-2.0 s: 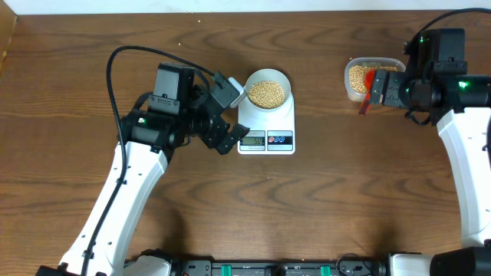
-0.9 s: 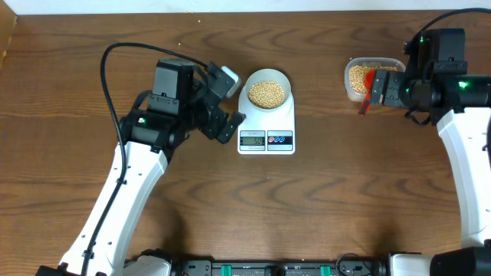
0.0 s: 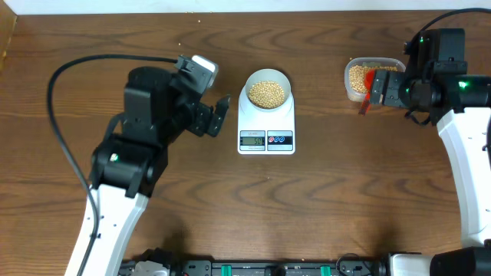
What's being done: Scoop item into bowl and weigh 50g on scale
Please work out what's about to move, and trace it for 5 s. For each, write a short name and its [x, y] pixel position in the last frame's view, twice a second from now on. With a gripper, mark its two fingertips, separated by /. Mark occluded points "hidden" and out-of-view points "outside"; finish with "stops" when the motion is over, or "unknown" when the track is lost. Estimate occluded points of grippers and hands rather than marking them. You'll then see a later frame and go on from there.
robot's left gripper: [185, 75]/[225, 98] [158, 98]/[203, 111] [132, 134]/[177, 135] [131, 147]/[174, 145] [139, 157]/[179, 154] stops
robot's right gripper: [373, 87]/[416, 94] [373, 87]/[416, 94] [373, 87]/[416, 94] [373, 87]/[416, 94] [373, 87]/[416, 94] [373, 87]/[416, 94] [373, 87]/[416, 94] [373, 87]/[416, 94] [373, 78]/[416, 84] [367, 94]/[408, 96] [359, 143]/[400, 140]

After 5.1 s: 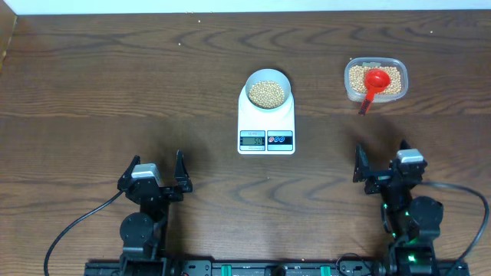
robot's right gripper: [359, 147]/[400, 142] [358, 158]/[401, 149] [360, 157]/[404, 149] [376, 153]/[421, 153] [380, 152]/[425, 154] stops

